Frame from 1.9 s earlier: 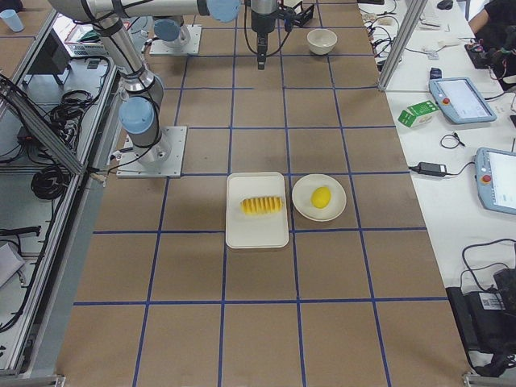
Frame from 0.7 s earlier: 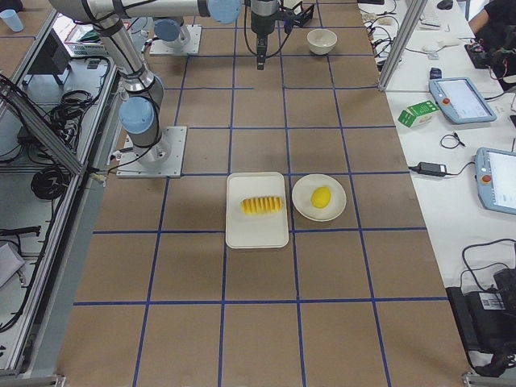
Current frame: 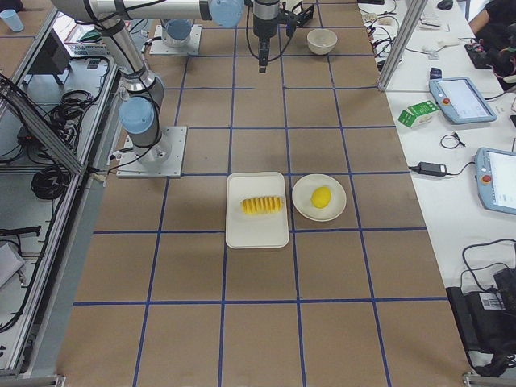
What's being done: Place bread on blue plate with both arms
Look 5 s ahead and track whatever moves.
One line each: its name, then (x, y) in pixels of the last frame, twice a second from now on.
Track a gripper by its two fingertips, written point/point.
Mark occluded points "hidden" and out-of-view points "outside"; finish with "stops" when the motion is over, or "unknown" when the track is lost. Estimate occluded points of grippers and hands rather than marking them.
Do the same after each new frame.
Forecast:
ridged yellow bread: (261, 205) (261, 205) (261, 205) (261, 205) (261, 205) (261, 205) (261, 205) (261, 205) (261, 204) (262, 202) (265, 191)
robot's right gripper: (264, 56)/(262, 72) (269, 80)/(267, 97) (271, 112)/(271, 130) (276, 147)/(277, 166) (276, 174)/(276, 196) (273, 188)/(272, 209) (267, 192)/(265, 212) (266, 193)/(264, 214) (264, 197)/(263, 212) (265, 201)/(265, 207) (268, 192)/(267, 195)

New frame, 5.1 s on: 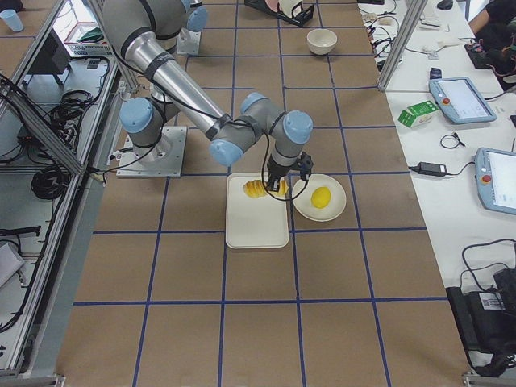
ridged yellow bread: (265, 188) (269, 170) (272, 141) (274, 111) (276, 90) (276, 83) (278, 76) (280, 68) (280, 65) (278, 69) (278, 74)
blue plate: hidden hidden hidden hidden hidden (288, 69) (284, 74) (279, 79) stops
robot's left gripper: outside outside outside (290, 19)/(290, 19) (291, 44)/(291, 44) (284, 57)/(284, 57) (278, 63)/(278, 63) (273, 64)/(274, 66) (277, 40)/(282, 45) outside/(278, 10) outside
robot's right gripper: (269, 186)/(269, 189) (275, 154)/(274, 156) (279, 123)/(279, 126) (280, 101)/(280, 103) (279, 89)/(278, 91) (280, 81)/(279, 83) (283, 70)/(282, 71) (285, 64)/(284, 66) (282, 64)/(282, 65) (280, 66)/(280, 68) (280, 72)/(280, 74)

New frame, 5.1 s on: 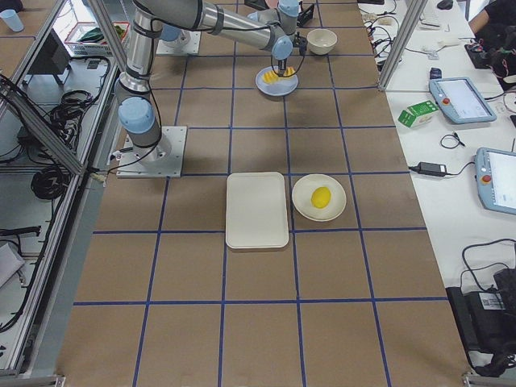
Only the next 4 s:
robot's right gripper: (280, 74)/(280, 75) (280, 78)/(280, 79) (280, 73)/(280, 81) (284, 64)/(284, 78) (288, 62)/(288, 77) (277, 55)/(277, 71) (278, 62)/(277, 78) (276, 61)/(273, 77) (272, 55)/(271, 70)

